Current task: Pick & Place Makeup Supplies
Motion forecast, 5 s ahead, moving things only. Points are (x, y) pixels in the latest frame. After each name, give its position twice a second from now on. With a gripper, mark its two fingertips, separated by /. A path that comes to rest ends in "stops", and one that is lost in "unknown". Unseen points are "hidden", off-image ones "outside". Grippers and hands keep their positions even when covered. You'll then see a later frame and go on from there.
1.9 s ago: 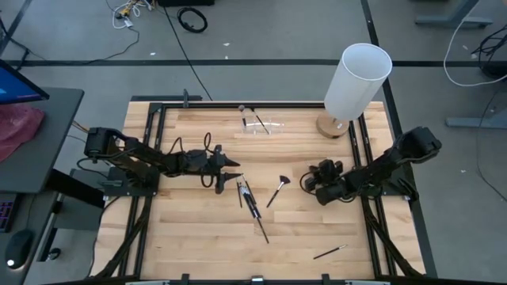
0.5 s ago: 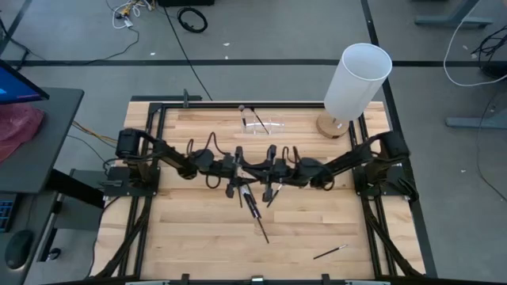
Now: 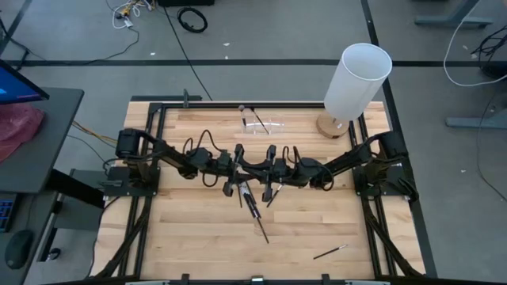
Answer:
thin black makeup brush with pale tip: (250, 174) (250, 174) (252, 173) (253, 171) (254, 169) (256, 162) (269, 134) (276, 117) stops
robot's left gripper: (259, 169)/(257, 176) (260, 177)/(260, 177) (255, 176)/(255, 177) (255, 176)/(255, 177) (255, 178)/(255, 178) (255, 173)/(255, 180) (256, 169)/(256, 180) (256, 177)/(256, 187) stops
robot's right gripper: (243, 168)/(243, 168) (243, 174)/(244, 170) (254, 174)/(257, 165) (248, 172)/(250, 165) (246, 171)/(247, 167) (252, 158)/(252, 157) (272, 111)/(272, 111) (274, 109)/(274, 109) (273, 110)/(280, 107) (280, 138)/(286, 133) (311, 230)/(315, 229)

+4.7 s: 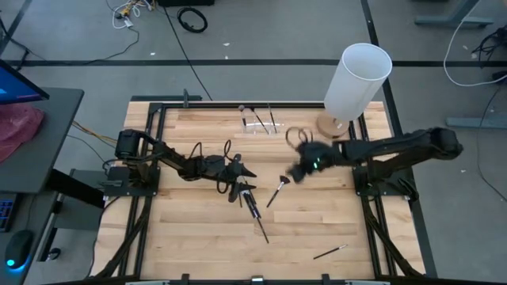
small black makeup brush: (330, 252) (330, 252) (330, 250) (325, 241) (304, 235) hidden hidden hidden hidden (277, 199) (252, 180)
fan makeup brush: (278, 191) (278, 191) (278, 191) (278, 191) (278, 191) (278, 191) (278, 191) (276, 189) (274, 186) (271, 183) (269, 183)
robot's left gripper: (256, 177)/(256, 187) (257, 176)/(256, 186) (256, 176)/(255, 187) (256, 176)/(255, 186) (256, 175)/(255, 185) (256, 175)/(255, 185) (256, 173)/(256, 184) (256, 173)/(256, 184) (256, 173)/(256, 184) (245, 172)/(244, 182) (251, 170)/(249, 181)
robot's right gripper: (286, 175)/(290, 172) (330, 251)/(336, 251) (338, 259)/(349, 257) (325, 242)/(334, 242) (306, 225)/(314, 225) (275, 221)/(279, 213) (273, 230)/(278, 221) (278, 223)/(280, 219) (278, 215)/(278, 215) (271, 192)/(271, 191) (252, 166)/(252, 166)

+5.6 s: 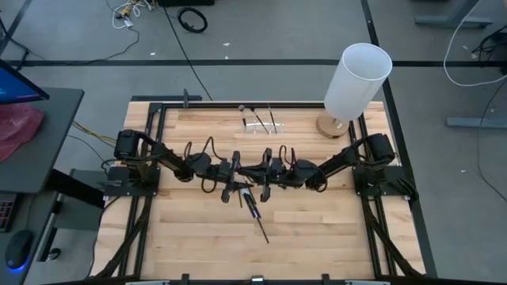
small black makeup brush: (240, 176) (242, 176) (246, 175) (247, 174) (250, 169) (260, 149) (276, 123) stops
robot's right gripper: (241, 170)/(241, 170) (240, 175)/(240, 174) (246, 180)/(248, 172) (241, 171)/(242, 164) (241, 169)/(241, 168) (263, 127)/(263, 126) (279, 109)/(279, 108) (276, 114)/(278, 113) (277, 110)/(284, 107) (275, 121)/(280, 116) (275, 181)/(276, 176)

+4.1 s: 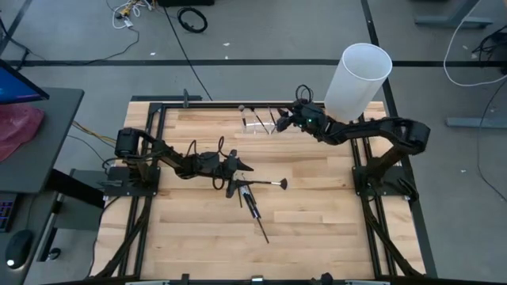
fan makeup brush: (269, 183) (269, 183) (269, 183) (269, 183) (262, 177) (257, 173) (254, 169) (250, 165) (256, 164) (260, 163) (258, 151)
robot's left gripper: (253, 171)/(253, 183) (253, 172)/(252, 184) (263, 172)/(263, 183) (266, 181)/(265, 187) (263, 181)/(263, 182) (244, 163)/(244, 164) (245, 163)/(245, 164) (245, 165)/(245, 167) (247, 162)/(245, 170) (260, 165)/(260, 175) (260, 169)/(260, 170)
robot's right gripper: (277, 109)/(284, 105) (272, 132)/(276, 127) (279, 184)/(280, 180) (285, 183)/(285, 180) (285, 184)/(285, 180) (278, 179)/(279, 176) (253, 172)/(256, 164) (249, 163)/(250, 161) (254, 164)/(254, 163) stops

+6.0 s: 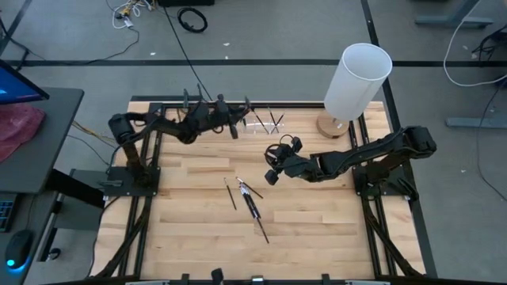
slim black detail brush: (230, 194) (230, 194) (230, 194) (230, 194) (230, 194) (230, 194) (229, 194) (221, 198) (214, 202) stops
thin black makeup brush with pale tip: (250, 188) (250, 188) (250, 188) (250, 188) (250, 188) (250, 188) (251, 186) (254, 183) (255, 182) (247, 175) (237, 168)
black makeup brush with silver ferrule: (247, 202) (247, 202) (247, 202) (247, 202) (247, 202) (247, 202) (244, 203) (237, 208) stops
robot's left gripper: (249, 111)/(249, 112) (255, 115)/(256, 116) (253, 115)/(254, 117) (252, 110)/(253, 116) (236, 133)/(237, 138) (224, 163)/(224, 163) (221, 158)/(222, 158) (224, 156)/(224, 157) (224, 156)/(224, 157) (225, 164)/(226, 165) (238, 165)/(237, 173)
robot's right gripper: (265, 154)/(267, 150) (264, 156)/(267, 153) (264, 157)/(266, 153) (264, 157)/(266, 153) (252, 166)/(255, 162) (250, 181)/(252, 175) (246, 187)/(248, 180) (253, 182)/(254, 180) (252, 179)/(252, 179) (239, 173)/(240, 173) (232, 165)/(232, 165)

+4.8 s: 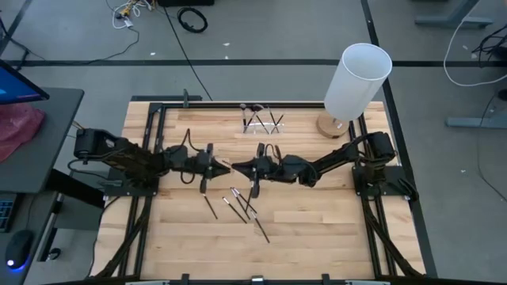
slim black detail brush: (210, 204) (213, 203) (217, 201) (222, 198) (225, 196) stops
thin black makeup brush with pale tip: (237, 169) (237, 168) (237, 168) (231, 167) (226, 165) (226, 165) (226, 165) (226, 165) (226, 166) (231, 163) (273, 120)
robot's left gripper: (231, 170)/(230, 172) (243, 164)/(241, 175) (242, 168)/(242, 170) (241, 170)/(241, 170) (236, 168)/(236, 168) (236, 168)/(236, 168) (236, 168)/(236, 168) (236, 168)/(236, 169) (237, 171)/(237, 172) (238, 168)/(238, 174) (237, 165)/(238, 176)
robot's right gripper: (232, 166)/(232, 166) (233, 164)/(233, 164) (233, 163)/(233, 163) (241, 172)/(242, 166) (245, 176)/(247, 166) (230, 170)/(233, 160) (232, 163)/(232, 163) (231, 165)/(232, 162) (229, 171)/(229, 166) (233, 162)/(233, 161) (275, 119)/(275, 118)

